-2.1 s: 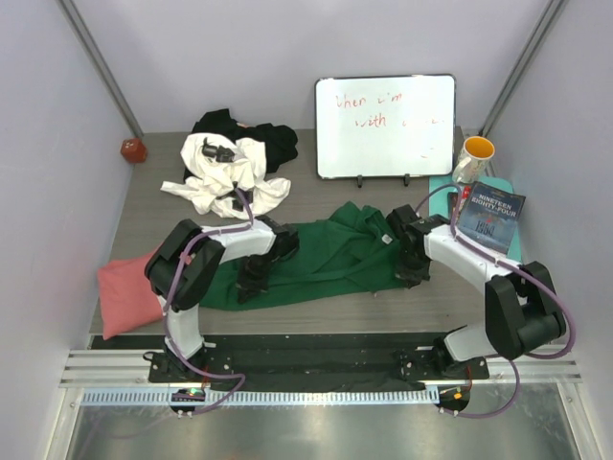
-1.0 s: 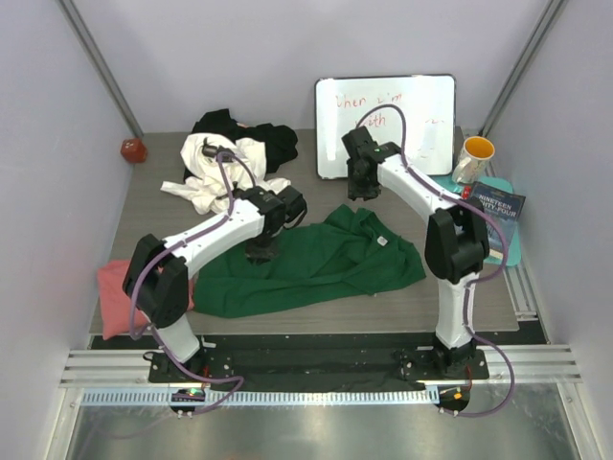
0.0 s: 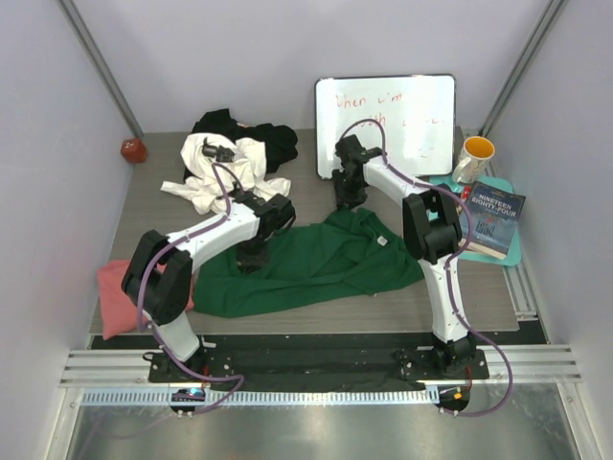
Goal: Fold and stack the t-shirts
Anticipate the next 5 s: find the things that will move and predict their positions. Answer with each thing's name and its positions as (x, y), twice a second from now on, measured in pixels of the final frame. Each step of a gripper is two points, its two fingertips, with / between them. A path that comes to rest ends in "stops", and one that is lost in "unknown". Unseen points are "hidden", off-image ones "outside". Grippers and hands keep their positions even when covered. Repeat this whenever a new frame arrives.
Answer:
green t-shirt: (314, 263) (314, 262) (315, 259) (319, 253) (327, 246) (334, 240) (335, 241) (330, 249) (327, 252) stops
robot's left gripper: (243, 271)/(246, 271) (243, 271)/(246, 271) (242, 270)/(245, 270) (224, 264)/(227, 264) (217, 237)/(221, 236) (236, 257)/(239, 257) (238, 286)/(240, 286) (236, 299)/(239, 299) (240, 299)/(242, 299) (246, 199)/(250, 198) (246, 234)/(252, 234)
robot's right gripper: (339, 209)/(349, 208) (350, 208)/(350, 208) (367, 172)/(367, 172) (392, 154)/(392, 154) (396, 122)/(396, 122) (388, 126)/(388, 126) (386, 138)/(386, 138) (392, 138)/(392, 138) (395, 134)/(395, 134) (393, 137)/(393, 137) (391, 139)/(391, 139)

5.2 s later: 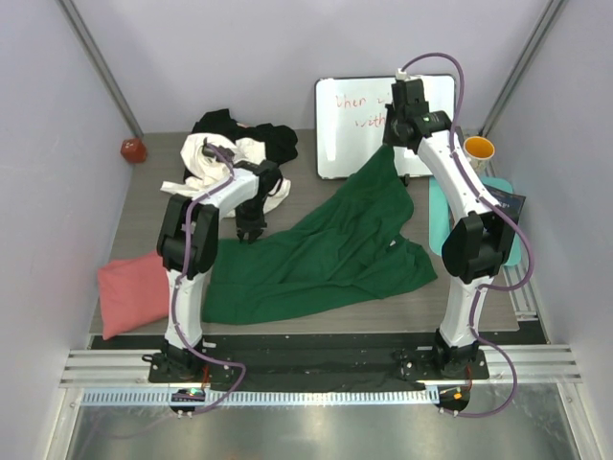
green t-shirt: (326, 252) (325, 254) (324, 257) (324, 258) (324, 258) (324, 258) (323, 257) (320, 246) (321, 235) (326, 241) (329, 245)
robot's left gripper: (242, 242)/(249, 241) (242, 245)/(242, 245) (242, 224)/(242, 224) (232, 231)/(245, 230) (216, 239)/(230, 238) (219, 243)/(232, 241) (229, 245)/(229, 244) (221, 222)/(221, 222) (219, 209)/(219, 209) (227, 261)/(228, 261) (227, 245)/(233, 246)
robot's right gripper: (391, 139)/(391, 139) (391, 144)/(391, 144) (394, 160)/(394, 160) (396, 157)/(396, 157) (396, 156)/(396, 156) (397, 156)/(397, 156) (397, 157)/(397, 157) (412, 158)/(412, 158) (420, 148)/(420, 148) (416, 151)/(416, 151) (416, 151)/(416, 151)

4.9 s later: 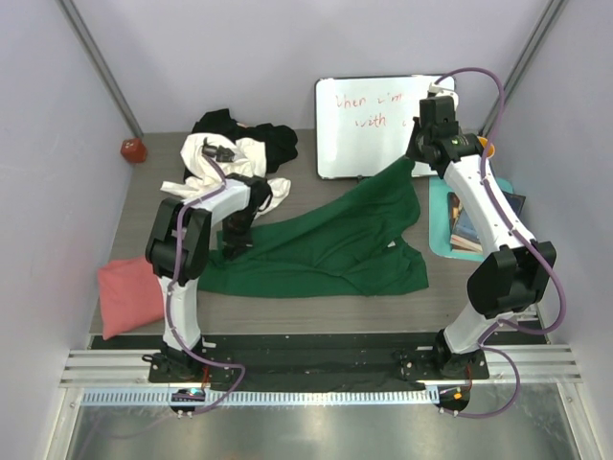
robot's left gripper: (227, 258)/(230, 258) (229, 226)/(236, 226) (228, 229)/(238, 228) (230, 229)/(241, 229) (238, 229)/(238, 229) (232, 229)/(239, 229) (227, 229)/(234, 228) (222, 229)/(232, 226) (222, 226)/(232, 223) (226, 227)/(227, 227) (225, 222)/(225, 222)

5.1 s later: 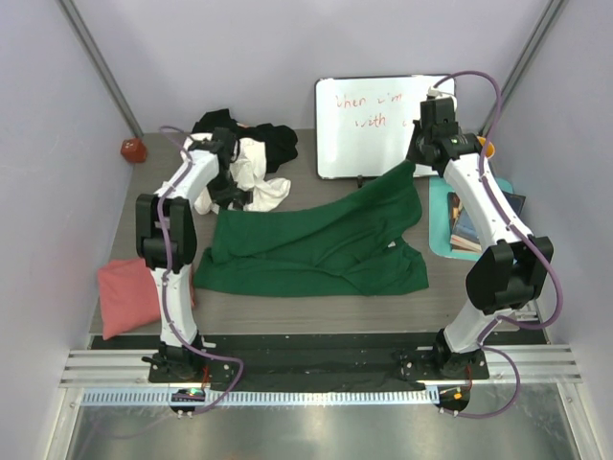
green t-shirt: (325, 242) (316, 233) (312, 224) (312, 219) (312, 216) (312, 217) (312, 227) (312, 237) (312, 244) stops
robot's left gripper: (225, 207)/(225, 207) (214, 177)/(214, 177) (208, 137)/(208, 137) (214, 164)/(214, 164) (212, 144)/(212, 144) (211, 150)/(211, 150) (212, 181)/(213, 181) (217, 195)/(218, 195) (207, 216)/(207, 216) (209, 222)/(209, 222) (211, 225)/(211, 225)
robot's right gripper: (415, 155)/(415, 155) (420, 155)/(420, 155) (420, 135)/(420, 135) (410, 138)/(410, 138) (411, 127)/(411, 127) (412, 124)/(413, 124) (413, 143)/(413, 143) (407, 191)/(407, 191) (408, 202)/(409, 202) (408, 220)/(408, 220) (412, 231)/(412, 231)

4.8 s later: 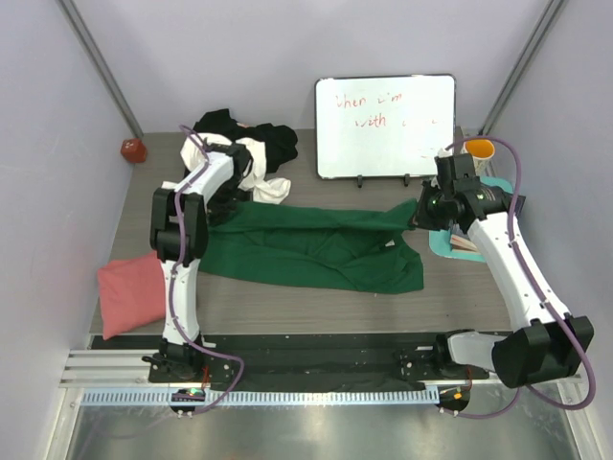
green t-shirt: (312, 245) (312, 247) (312, 247) (312, 247) (315, 248) (316, 250) (319, 254) stops
robot's left gripper: (211, 225)/(211, 225) (210, 229)/(212, 229) (201, 230)/(212, 231) (211, 206)/(221, 206) (244, 231)/(249, 232) (243, 241)/(244, 241) (239, 256)/(239, 256) (243, 263)/(243, 263) (260, 232)/(263, 233) (246, 249)/(249, 251) (243, 251)/(246, 252)
robot's right gripper: (412, 223)/(412, 223) (407, 250)/(408, 250) (406, 251)/(413, 253) (404, 221)/(411, 223) (397, 233)/(401, 234) (403, 242)/(404, 243) (414, 243)/(414, 243) (428, 236)/(428, 236) (398, 223)/(399, 224) (375, 240)/(381, 242) (369, 247)/(373, 248)

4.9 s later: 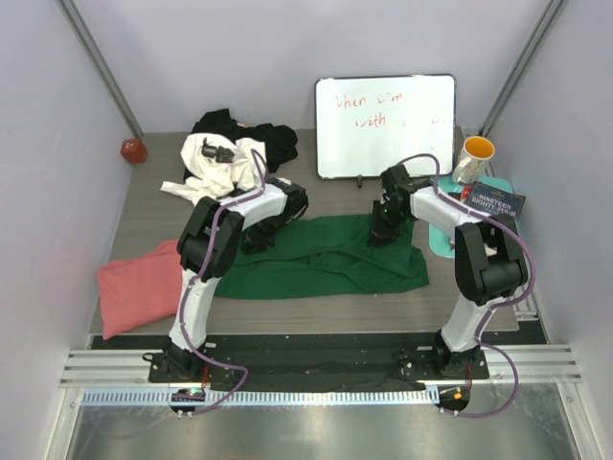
robot's left gripper: (243, 251)/(246, 252) (242, 251)/(245, 252) (242, 251)/(245, 252) (238, 248)/(241, 249) (246, 231)/(249, 232) (245, 249)/(248, 250) (249, 251)/(251, 252) (254, 258)/(256, 259) (256, 271)/(258, 272) (265, 259)/(268, 261) (273, 258)/(274, 258)
robot's right gripper: (369, 244)/(374, 246) (367, 258)/(372, 259) (369, 263)/(377, 264) (374, 234)/(376, 235) (388, 233)/(389, 233) (397, 235)/(398, 235) (402, 233)/(402, 233) (401, 217)/(402, 218) (396, 205)/(397, 205) (406, 174)/(410, 176) (385, 249)/(385, 249)

